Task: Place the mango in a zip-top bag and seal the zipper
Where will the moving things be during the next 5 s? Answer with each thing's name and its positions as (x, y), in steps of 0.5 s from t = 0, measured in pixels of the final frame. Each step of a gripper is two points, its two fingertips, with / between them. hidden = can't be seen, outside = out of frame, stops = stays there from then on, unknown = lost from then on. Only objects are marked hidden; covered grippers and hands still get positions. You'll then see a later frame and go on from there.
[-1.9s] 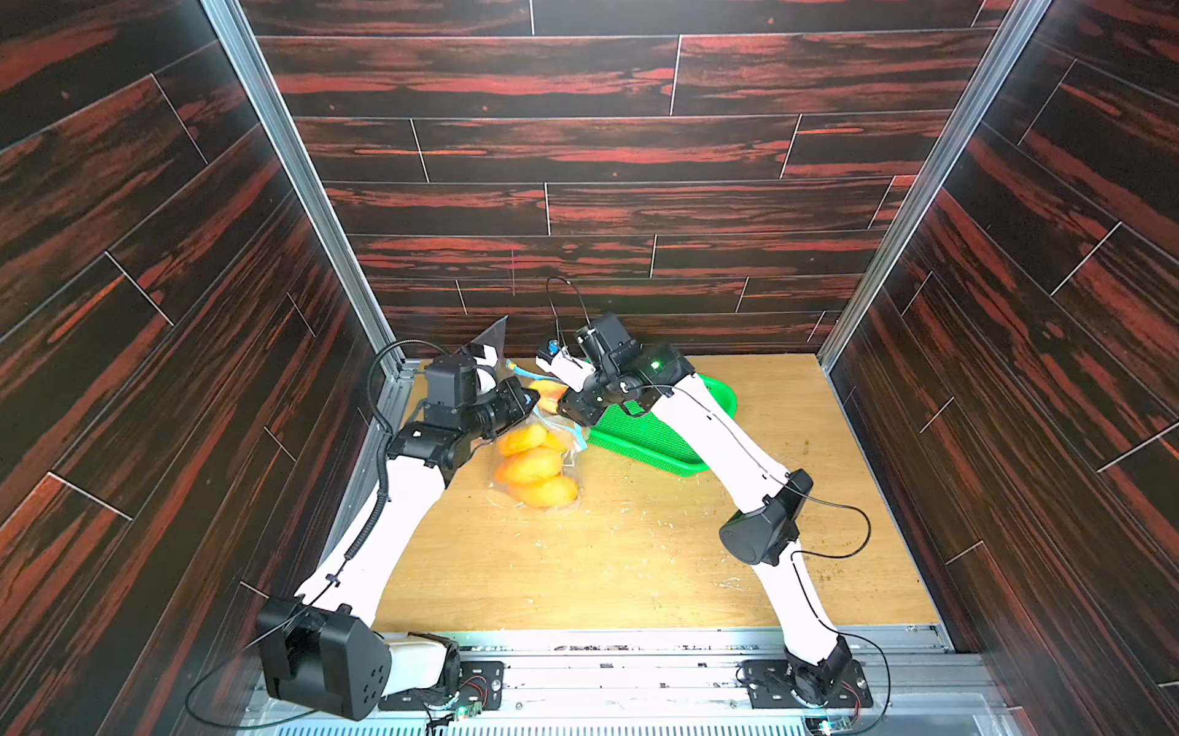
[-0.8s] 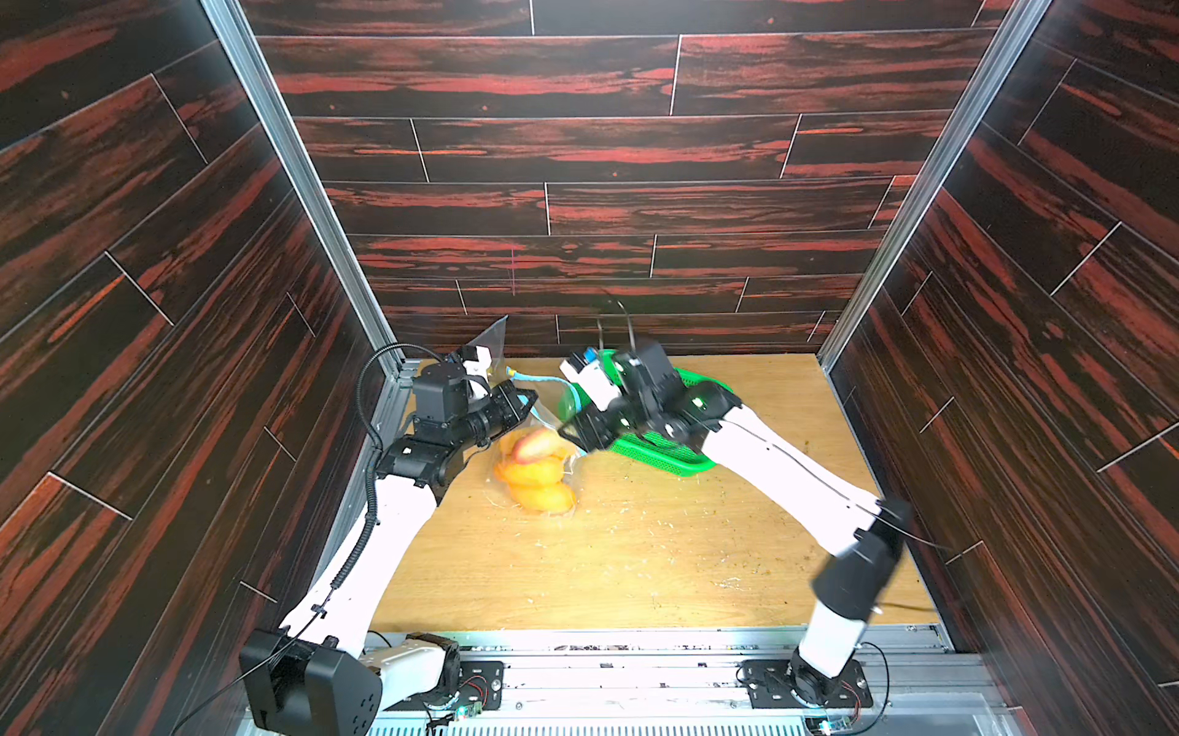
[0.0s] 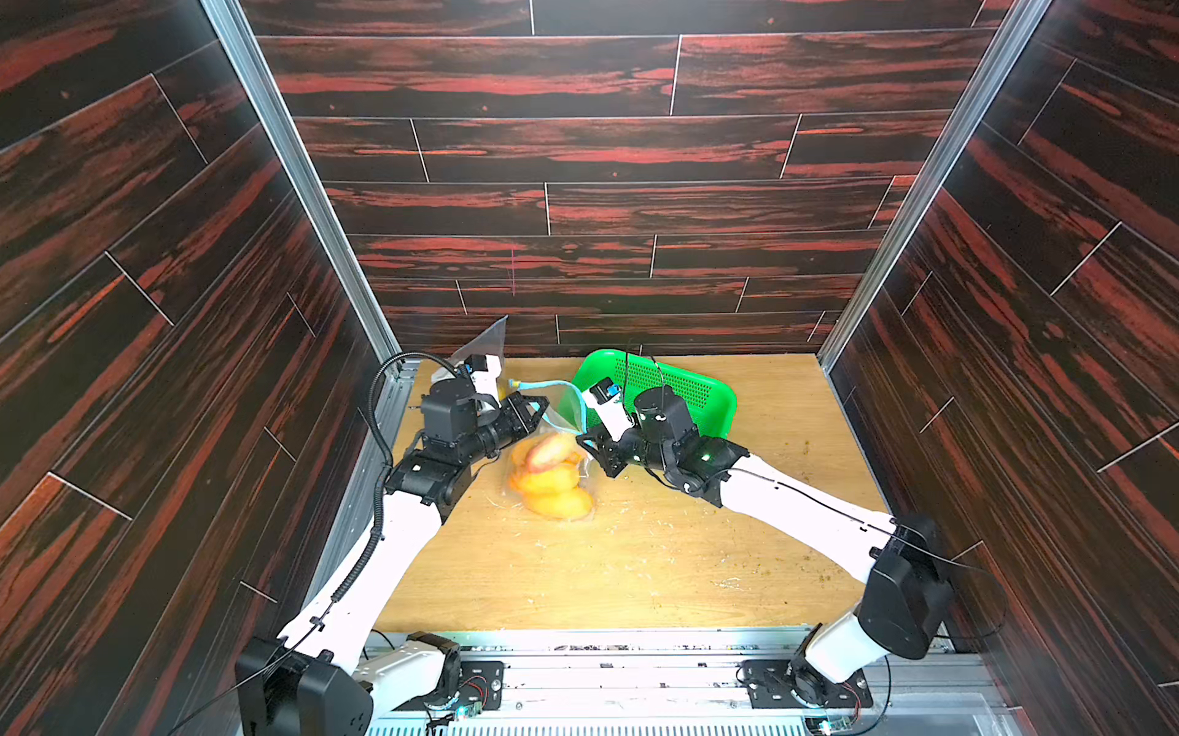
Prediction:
red-yellow mango: (551, 451) (555, 451) (560, 454) (573, 458) (586, 454) (585, 455) (583, 459) (578, 467) stops
clear zip-top bag with orange fruit: (551, 451) (558, 452) (567, 456) (581, 457) (595, 452) stops
robot's left gripper: (545, 401)/(547, 400) (518, 404)/(537, 395) (513, 424)/(533, 423) (517, 427)/(539, 430) (528, 428)/(548, 434) (546, 407)/(553, 411) (546, 408)/(547, 408) (538, 407)/(539, 407) (550, 413)/(550, 413) stops
robot's right gripper: (576, 440)/(583, 435) (594, 433)/(594, 432) (618, 431)/(618, 431) (617, 418)/(618, 418) (640, 415)/(640, 414) (639, 420)/(639, 419) (645, 418)/(645, 418) (638, 412)/(645, 386) (555, 402)/(566, 378) (557, 396)/(562, 385) (551, 398)/(553, 394)

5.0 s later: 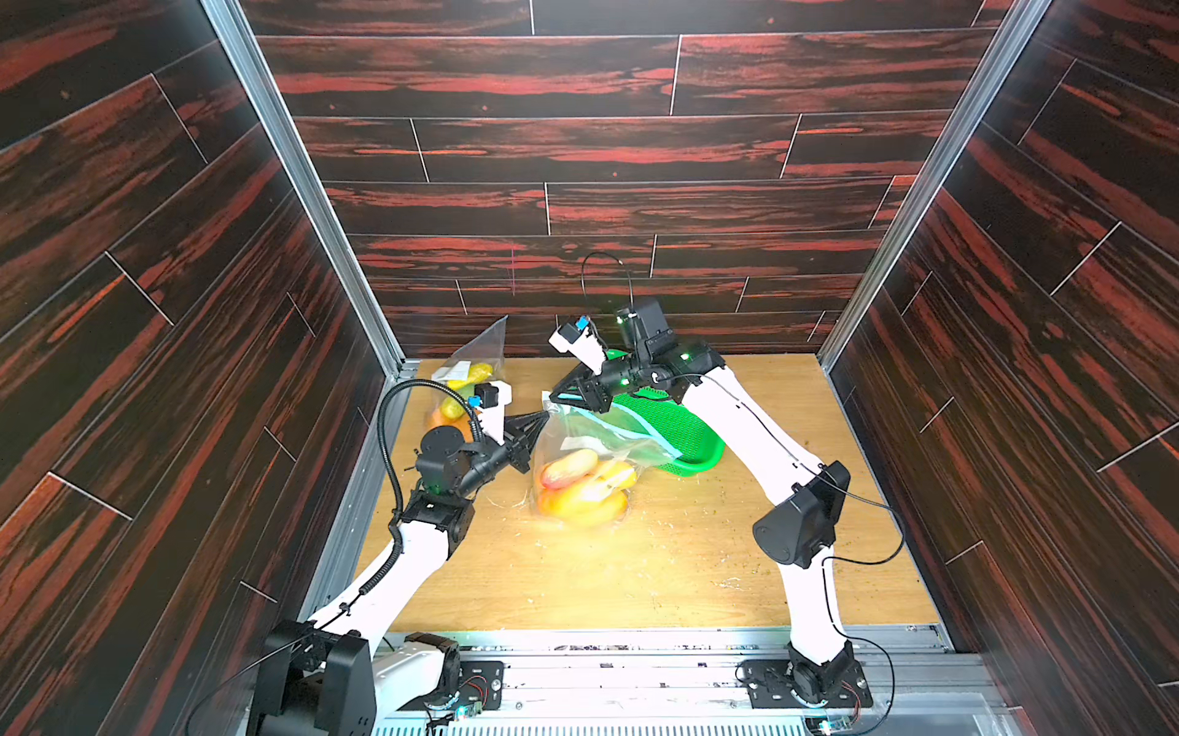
robot's left gripper: (548, 414)/(549, 414) (538, 411)/(557, 422) (553, 406)/(561, 411) (554, 405)/(554, 406) (552, 406)/(553, 406) (545, 399)/(561, 409) (565, 394)/(569, 399) (567, 401)/(567, 402) (550, 393)/(550, 393) (534, 383)/(535, 383) (529, 381)/(530, 382)
robot's right gripper: (551, 399)/(554, 393) (550, 399)/(551, 398) (553, 409)/(554, 408) (558, 408)/(558, 406) (567, 407)/(567, 405) (570, 400)/(570, 398) (574, 402)/(574, 400) (573, 403)/(574, 402) (576, 401)/(576, 400) (647, 399)/(648, 398) (660, 398)/(662, 396)

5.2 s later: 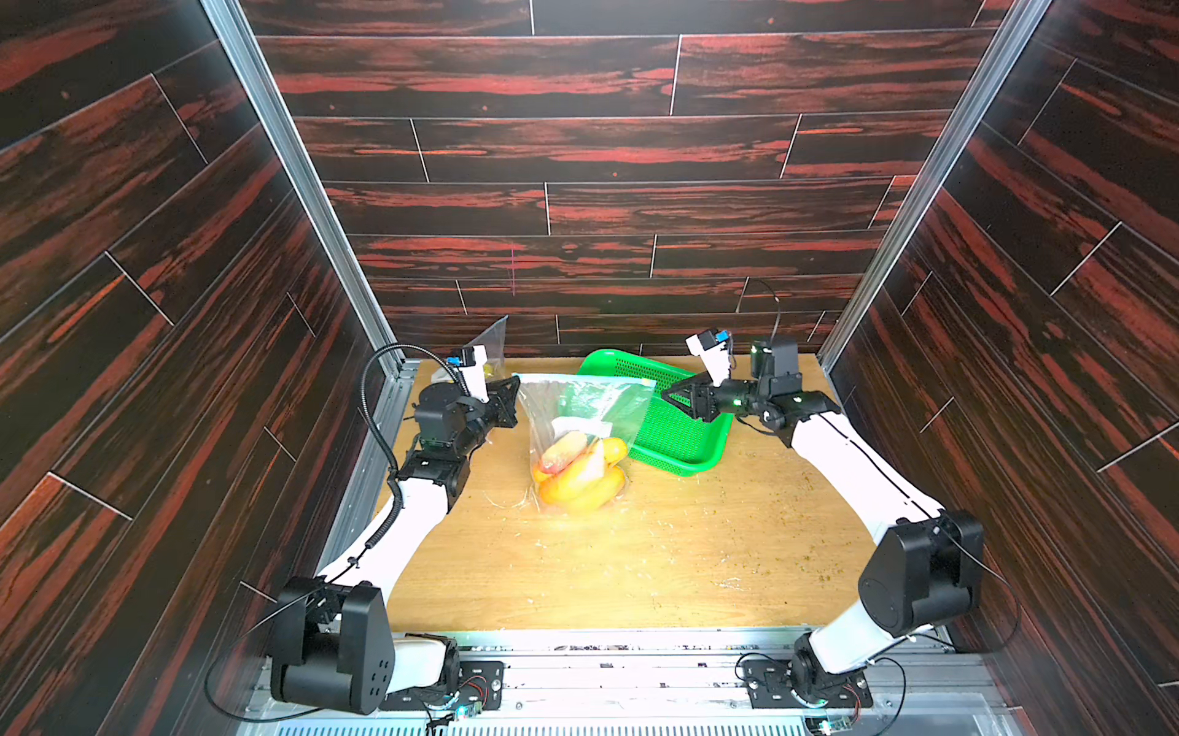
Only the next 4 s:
clear zip-top bag with orange fruit: (582, 438) (560, 429) stops
robot's left gripper: (518, 379)/(518, 379) (494, 364)/(495, 364) (430, 413)/(473, 392) (400, 473)/(443, 453) (424, 471)/(468, 460) stops
robot's right gripper: (663, 394)/(671, 388) (702, 396)/(721, 393) (746, 410)/(780, 415) (751, 445)/(788, 450) (764, 439)/(802, 445) (759, 436)/(796, 440) (767, 428)/(806, 433) (761, 462)/(800, 466) (764, 455)/(804, 459)

